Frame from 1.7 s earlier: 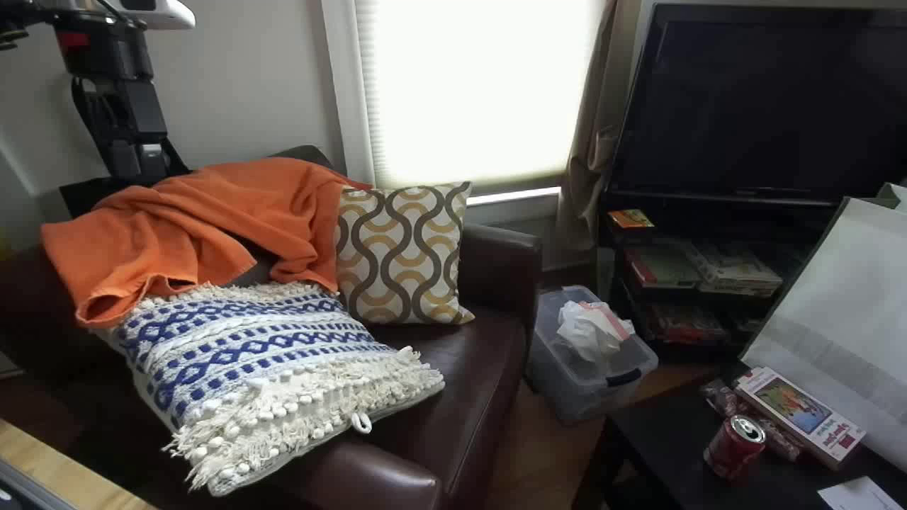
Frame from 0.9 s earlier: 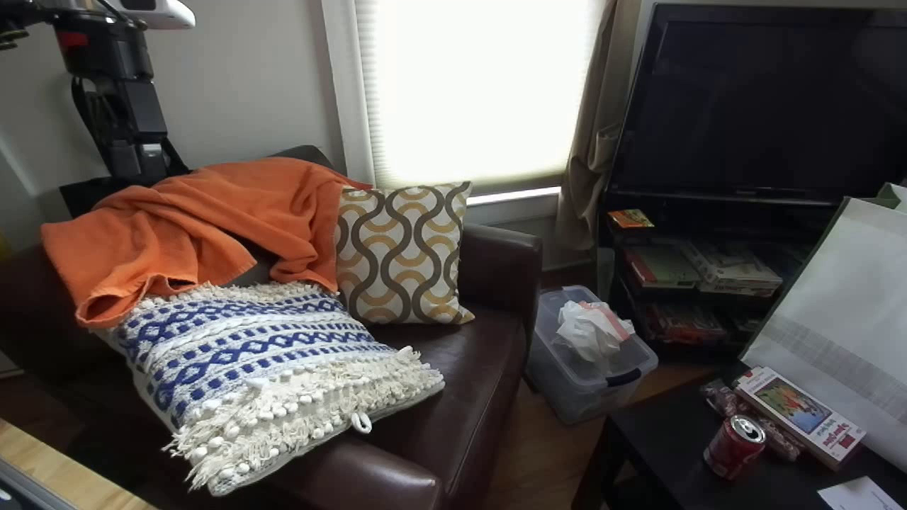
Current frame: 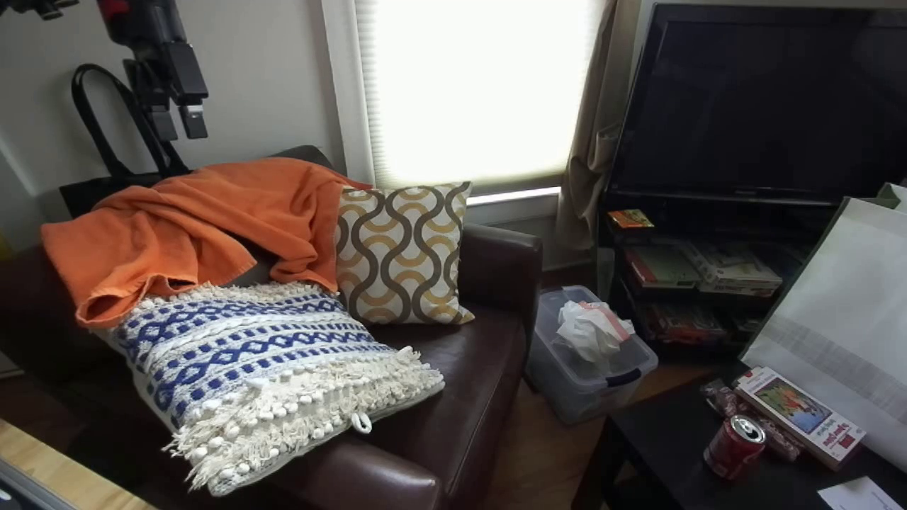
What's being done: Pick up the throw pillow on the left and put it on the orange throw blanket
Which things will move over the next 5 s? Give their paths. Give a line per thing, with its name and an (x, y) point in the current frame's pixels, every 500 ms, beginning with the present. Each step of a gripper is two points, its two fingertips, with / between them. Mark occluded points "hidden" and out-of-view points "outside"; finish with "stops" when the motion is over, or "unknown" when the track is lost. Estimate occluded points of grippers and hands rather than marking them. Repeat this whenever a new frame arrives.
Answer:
gripper: (199, 139)/(171, 142) (296, 135)/(267, 131) (361, 157)/(336, 148) (359, 153)/(335, 145) (359, 148)/(337, 139) (356, 154)/(343, 143) (363, 181)/(357, 166) (370, 201)/(365, 184) (367, 216)/(361, 197) (365, 216)/(363, 207) (366, 210)/(366, 209)

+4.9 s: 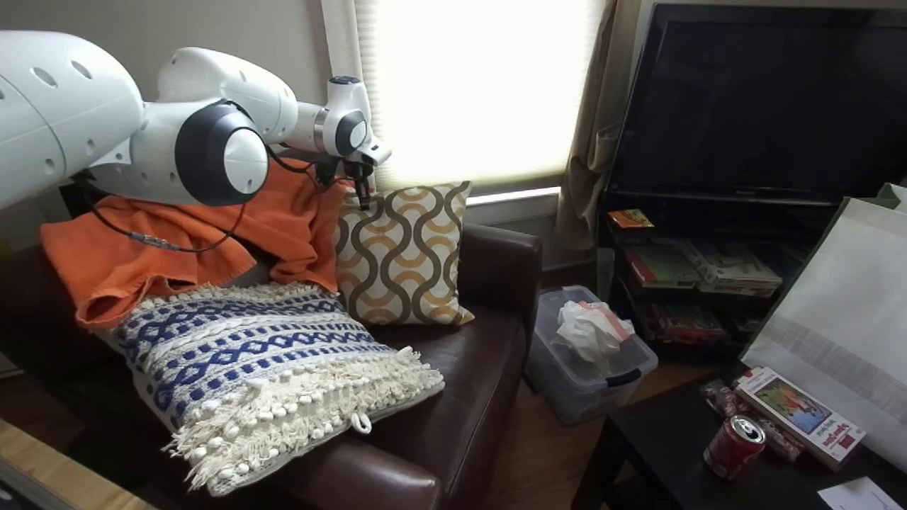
brown and yellow wave-patterned pillow: (401, 255) (414, 239) (427, 223) (448, 189) (426, 165) (372, 159) (353, 157) (328, 160) (318, 176) (314, 196) (318, 225)
blue and white fringed pillow: (261, 375) (268, 373) (275, 371) stops
gripper: (365, 210)/(365, 210) (378, 192)/(377, 191) (412, 161)/(412, 160) (438, 114)/(438, 114) (407, 92)/(407, 92) (365, 78)/(365, 78) (347, 77)/(346, 77) (326, 79)/(325, 80) (314, 88)/(313, 88) (305, 121)/(304, 121) (284, 152)/(282, 152)

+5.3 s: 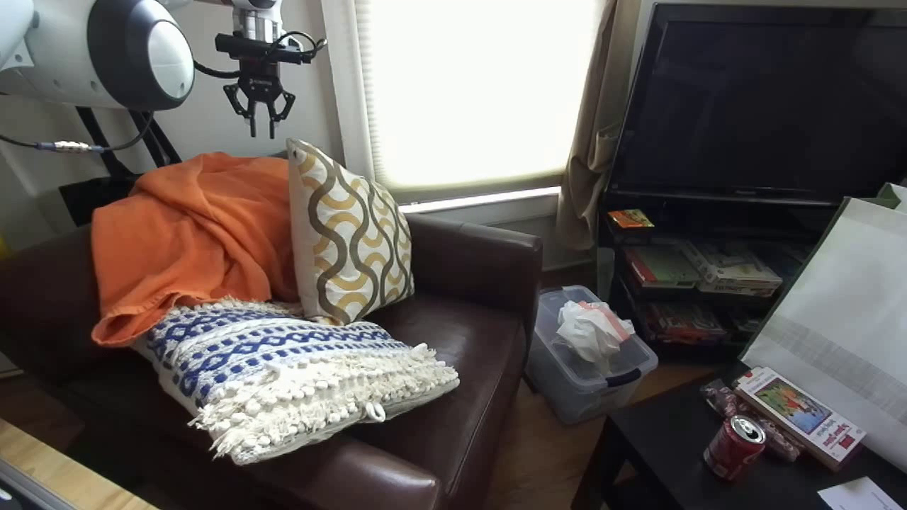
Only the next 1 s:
gripper: (273, 138)/(256, 137) (277, 88)/(234, 82) (287, 51)/(244, 50)

